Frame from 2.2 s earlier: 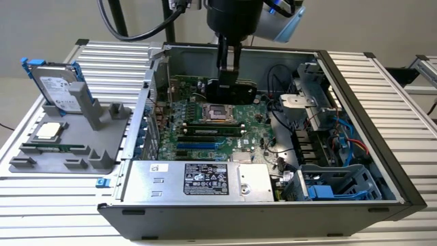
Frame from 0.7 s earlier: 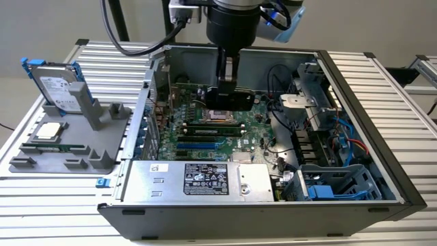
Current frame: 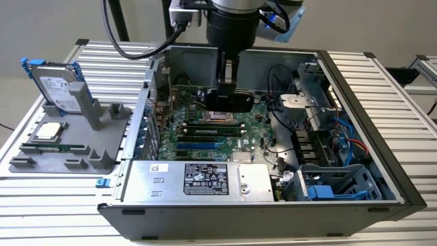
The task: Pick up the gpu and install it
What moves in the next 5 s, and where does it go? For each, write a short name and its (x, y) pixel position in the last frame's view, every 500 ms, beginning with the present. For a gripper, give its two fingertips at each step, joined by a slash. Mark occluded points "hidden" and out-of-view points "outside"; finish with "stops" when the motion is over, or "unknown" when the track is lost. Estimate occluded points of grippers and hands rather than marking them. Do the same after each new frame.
graphics card with black cooler: (212, 99) (212, 101) (212, 101) (212, 101) (212, 103) (212, 105) (212, 107) (212, 109) (211, 110) stops
gripper: (221, 99)/(221, 99) (221, 101)/(221, 101) (221, 101)/(221, 101) (221, 102)/(221, 102) (221, 102)/(221, 102) (220, 104)/(220, 104) (220, 107)/(220, 107) (220, 110)/(220, 110) stops

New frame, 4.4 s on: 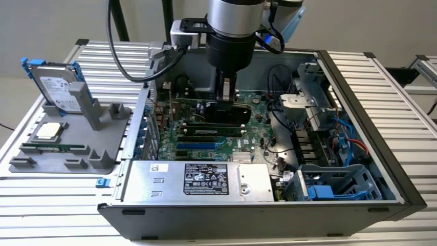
graphics card with black cooler: (211, 111) (211, 112) (211, 113) (211, 115) (211, 117) (210, 119) (210, 121) (210, 122) (210, 124) stops
gripper: (219, 112)/(219, 112) (219, 112)/(219, 112) (219, 113)/(219, 113) (219, 115)/(219, 115) (219, 116)/(219, 116) (219, 119)/(219, 119) (219, 121)/(219, 121) (219, 122)/(219, 122) (218, 124)/(218, 124) stops

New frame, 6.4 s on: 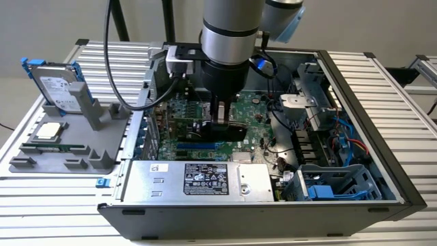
graphics card with black cooler: (207, 130) (205, 131) (203, 131) (201, 132) (199, 133) (199, 133) (198, 133) (197, 133) (196, 133) stops
gripper: (216, 130)/(216, 130) (214, 131)/(214, 131) (211, 132)/(211, 132) (208, 133)/(208, 133) (207, 133)/(207, 133) (207, 133)/(207, 133) (207, 134)/(207, 134) (206, 134)/(206, 134) (205, 133)/(205, 133) (204, 134)/(204, 134) (202, 134)/(202, 134)

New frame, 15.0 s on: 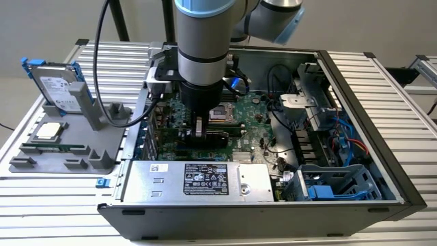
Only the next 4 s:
gripper: (198, 141)/(198, 141) (197, 142)/(197, 142) (197, 143)/(197, 143) (197, 143)/(197, 143) (197, 143)/(197, 143) (197, 143)/(197, 143) (198, 125)/(197, 156) (199, 121)/(197, 152) (199, 115)/(197, 146)

